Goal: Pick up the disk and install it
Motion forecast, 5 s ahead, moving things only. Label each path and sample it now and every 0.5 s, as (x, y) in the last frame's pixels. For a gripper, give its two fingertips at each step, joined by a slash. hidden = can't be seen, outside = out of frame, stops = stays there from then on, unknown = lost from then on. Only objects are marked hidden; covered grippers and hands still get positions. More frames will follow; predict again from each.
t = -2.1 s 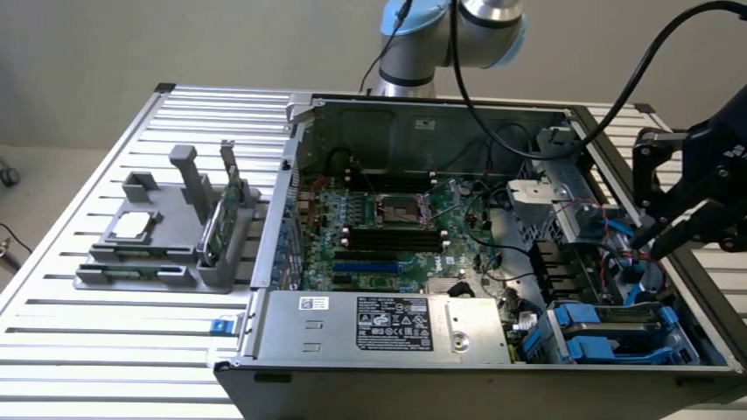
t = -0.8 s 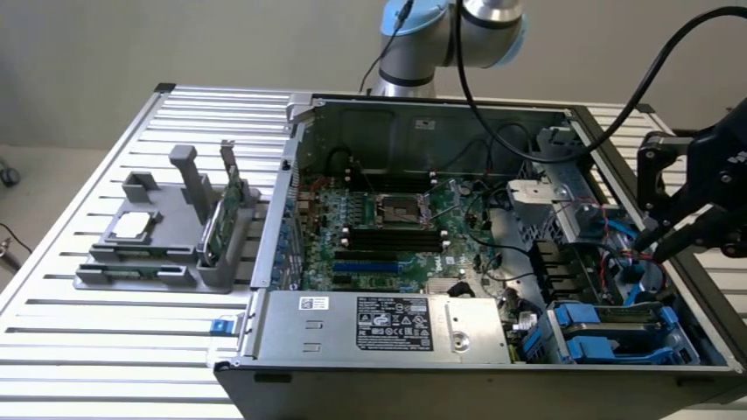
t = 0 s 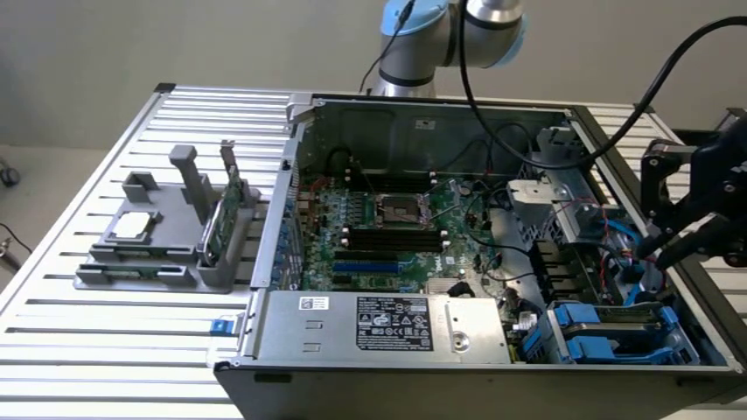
gripper: (656, 267)/(640, 257) (658, 273)/(642, 263) (658, 280)/(643, 270) (658, 287)/(643, 276) (660, 294)/(645, 284) (662, 299)/(647, 289) (661, 302)/(646, 290) (662, 303)/(647, 291) (663, 305)/(649, 293) stops

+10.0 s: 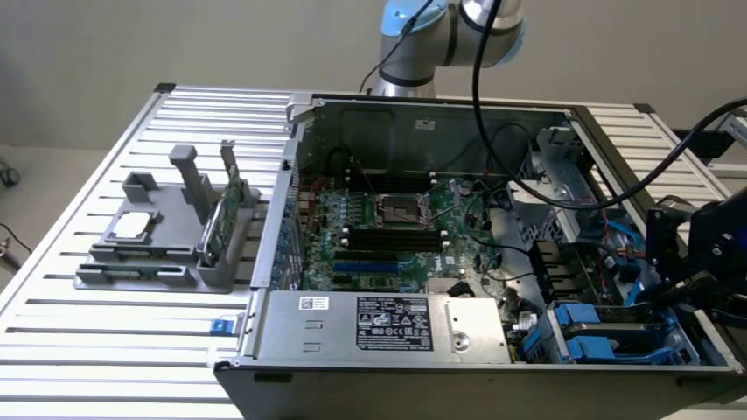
gripper: (651, 305)/(645, 299) (651, 302)/(645, 297) (646, 298)/(640, 292) (642, 294)/(636, 288) (642, 293)/(636, 287) (642, 293)/(636, 286) (642, 293)/(637, 286) (641, 295)/(637, 289) stops

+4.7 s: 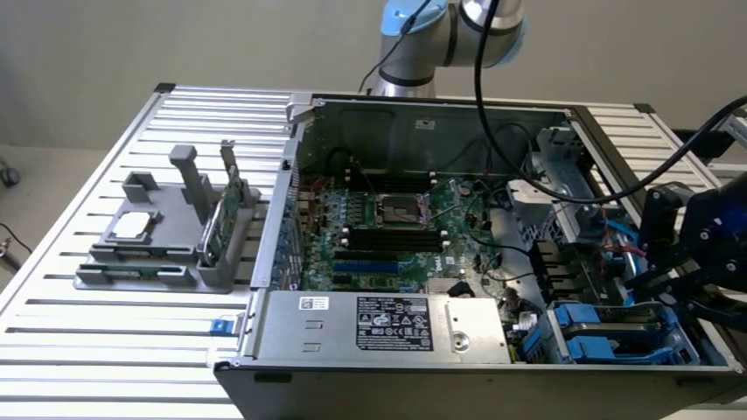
gripper: (636, 297)/(631, 291) (636, 296)/(632, 289) (633, 296)/(628, 290) (631, 300)/(626, 293) (633, 311)/(628, 304) (637, 318)/(632, 311) (638, 318)/(633, 311) (637, 316)/(632, 309) (632, 310)/(628, 304) stops

